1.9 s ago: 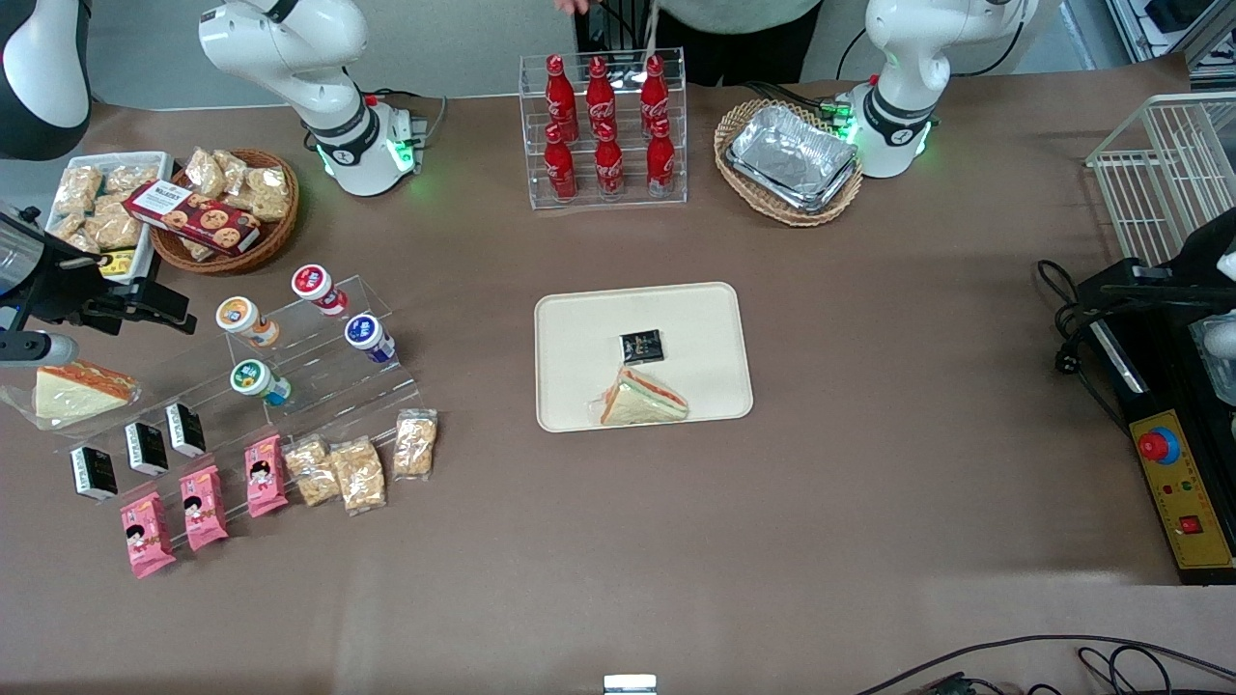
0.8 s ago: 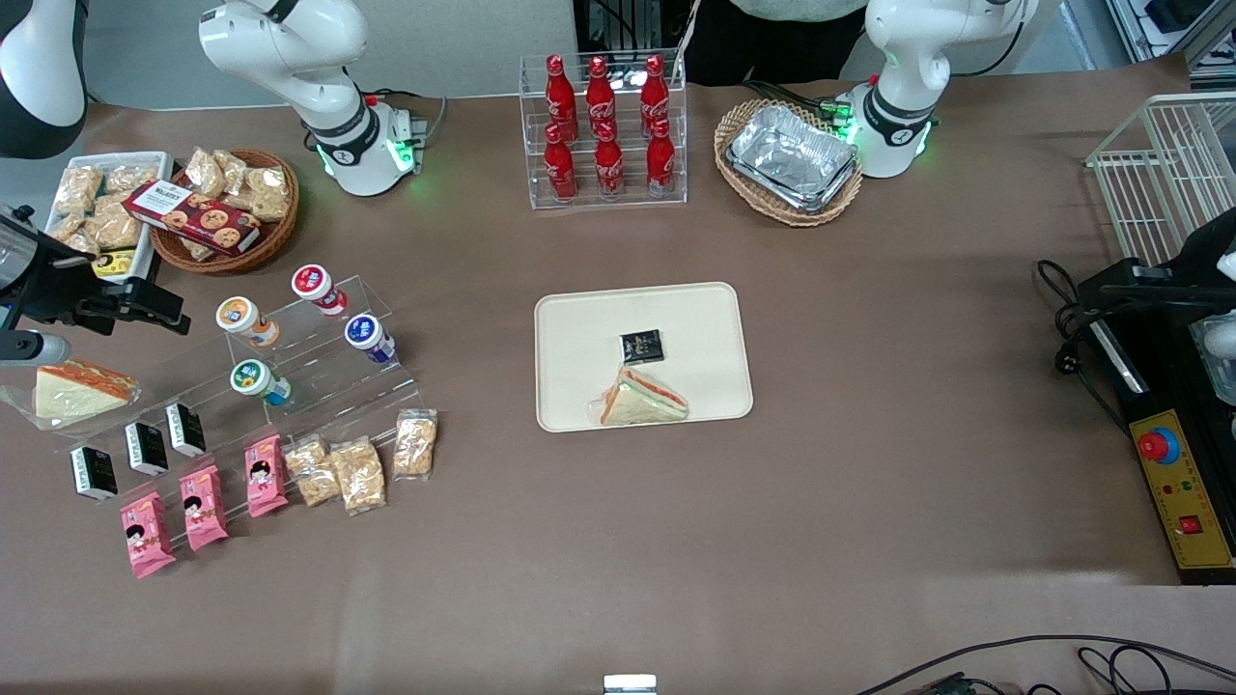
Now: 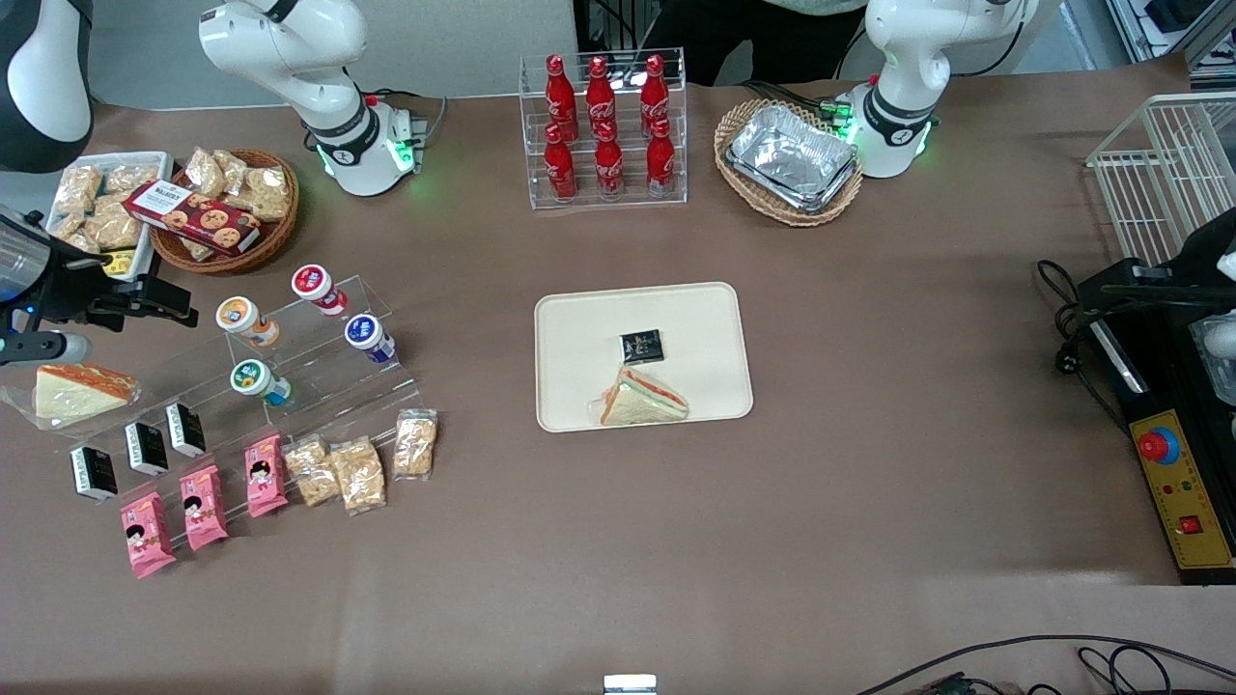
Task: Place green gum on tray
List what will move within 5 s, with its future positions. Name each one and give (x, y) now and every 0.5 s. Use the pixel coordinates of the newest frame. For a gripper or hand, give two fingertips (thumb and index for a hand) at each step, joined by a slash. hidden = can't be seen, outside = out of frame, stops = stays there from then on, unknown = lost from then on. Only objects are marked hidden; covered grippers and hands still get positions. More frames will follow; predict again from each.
human hand on the right: outside outside outside outside (842, 4)/(850, 13) (832, 9)/(843, 22) (833, 10)/(843, 23) (829, 11)/(840, 24) (824, 14)/(836, 27) (799, 17)/(809, 29) (778, 13)/(785, 23)
gripper: (128, 325)/(195, 320) (154, 323)/(216, 316) (176, 324)/(234, 316) (192, 333)/(248, 323) (206, 360)/(260, 347) (210, 365)/(263, 352) (214, 369)/(267, 356) (223, 377)/(276, 365) (238, 382)/(278, 373) stops

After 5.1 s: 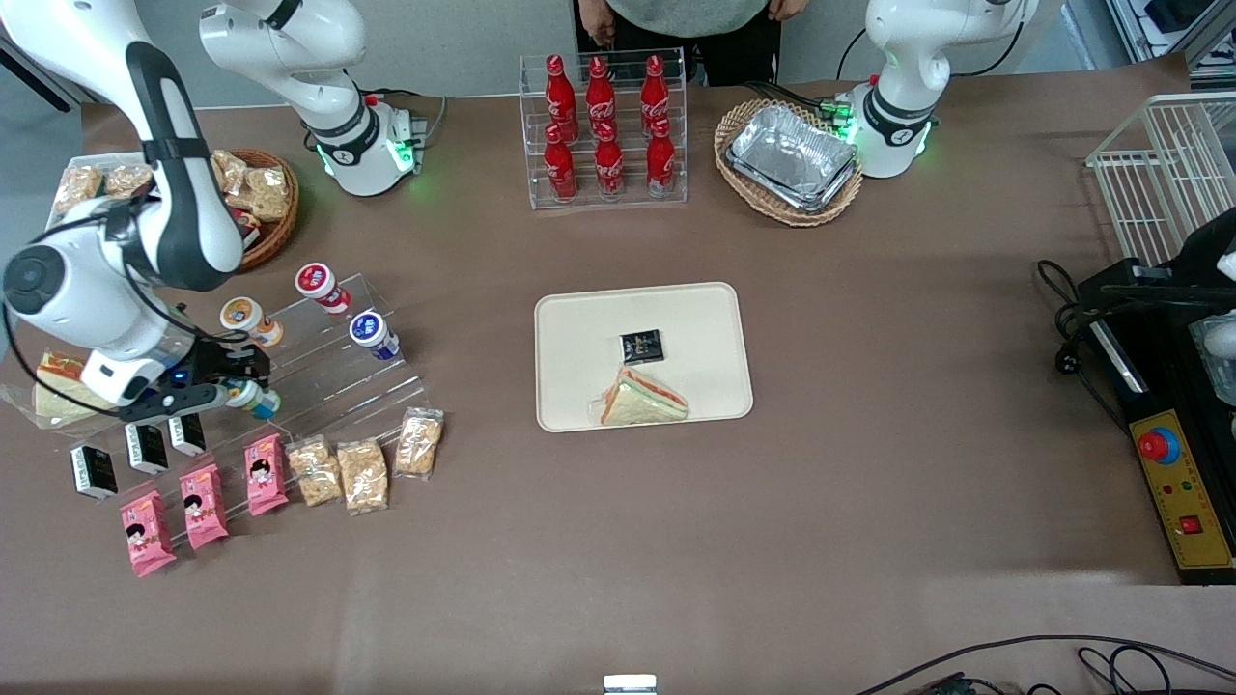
green gum bottle: (247, 396) (222, 378) (342, 301) (467, 273) hidden (560, 311) (568, 315) stops
human hand on the left: (610, 33)/(603, 44) (649, 27)/(641, 41) outside outside outside outside outside outside outside outside outside
human hand on the right: (772, 12)/(778, 21) (817, 14)/(819, 25) (834, 21)/(838, 33) (762, 22)/(771, 33) (678, 27)/(687, 38) (704, 40)/(716, 54) (633, 33)/(650, 46) (675, 28)/(686, 42) (709, 17)/(717, 28) (731, 6)/(737, 14) (727, 6)/(732, 15)
gripper: (233, 392)/(266, 383) (199, 367)/(236, 357) (308, 281)/(349, 279) (456, 245)/(494, 247) (534, 272)/(567, 276) (553, 304)/(582, 308) (562, 308)/(590, 312) (553, 307)/(597, 313) (523, 316)/(576, 319) (405, 310)/(466, 309) (260, 334)/(327, 322)

